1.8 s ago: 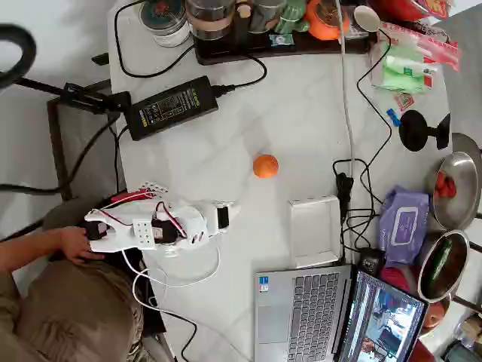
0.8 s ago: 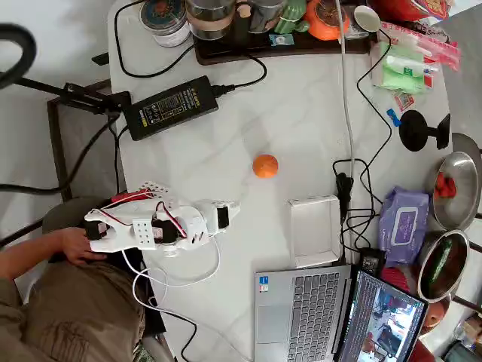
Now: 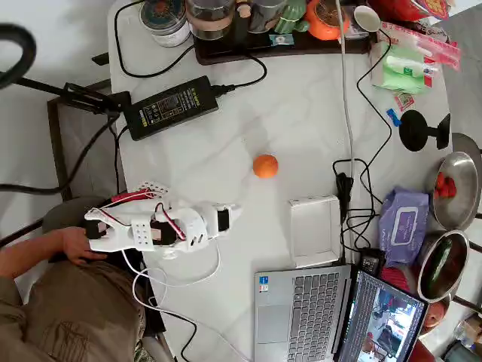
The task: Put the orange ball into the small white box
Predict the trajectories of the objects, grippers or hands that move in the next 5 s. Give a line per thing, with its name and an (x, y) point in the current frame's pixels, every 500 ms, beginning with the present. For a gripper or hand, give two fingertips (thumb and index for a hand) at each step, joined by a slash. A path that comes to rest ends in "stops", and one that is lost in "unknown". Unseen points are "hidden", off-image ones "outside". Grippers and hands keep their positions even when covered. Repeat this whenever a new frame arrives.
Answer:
gripper: (242, 208)/(242, 208) (260, 224)/(260, 224) (285, 209)/(285, 209) (280, 174)/(280, 174) (275, 171)/(275, 171) (270, 170)/(289, 166) (255, 176)/(283, 170) (255, 176)/(283, 170) (253, 173)/(278, 167) (251, 174)/(277, 168) (247, 175)/(271, 169)

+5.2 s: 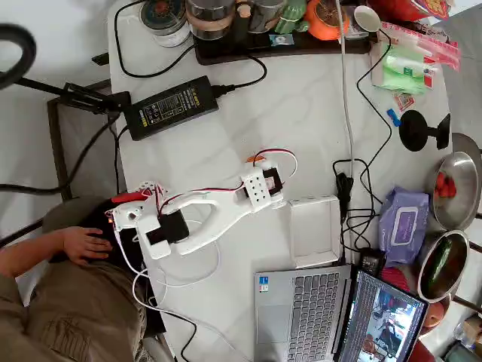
small orange ball: (257, 167) (261, 167) (285, 170) (302, 208) (317, 224) (322, 231) (322, 241) (324, 239) (325, 236) (325, 233) (325, 232)
gripper: (249, 175)/(264, 171) (257, 173)/(272, 170) (282, 176)/(299, 174) (301, 216)/(319, 218) (312, 229)/(329, 232) (319, 228)/(334, 231) (314, 245)/(329, 249) (318, 242)/(331, 246) (317, 242)/(342, 248) (313, 241)/(342, 248) (315, 247)/(346, 255)

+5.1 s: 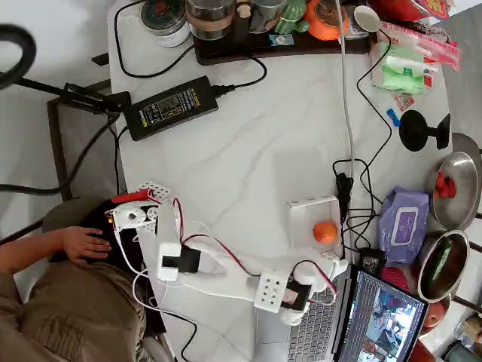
gripper: (315, 251)/(347, 260) (307, 259)/(343, 270) (292, 263)/(332, 276) (263, 236)/(305, 246) (232, 229)/(269, 237) (238, 219)/(272, 225) (247, 209)/(279, 212) (244, 208)/(273, 212) (239, 206)/(268, 208) (238, 206)/(264, 209) (234, 204)/(261, 206)

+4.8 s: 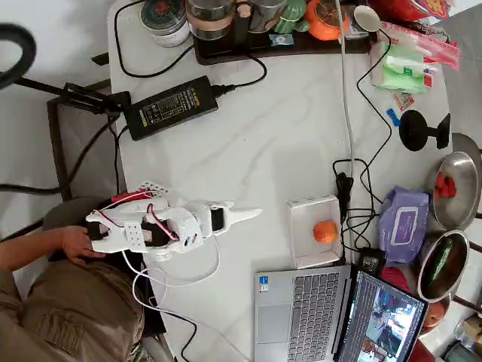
human hand on the left: (85, 263)/(105, 255) (85, 263)/(105, 255) (85, 263)/(105, 255) (84, 262)/(104, 255) (81, 260)/(101, 254) stops
gripper: (236, 204)/(262, 207) (235, 204)/(251, 205) (234, 204)/(234, 204) stops

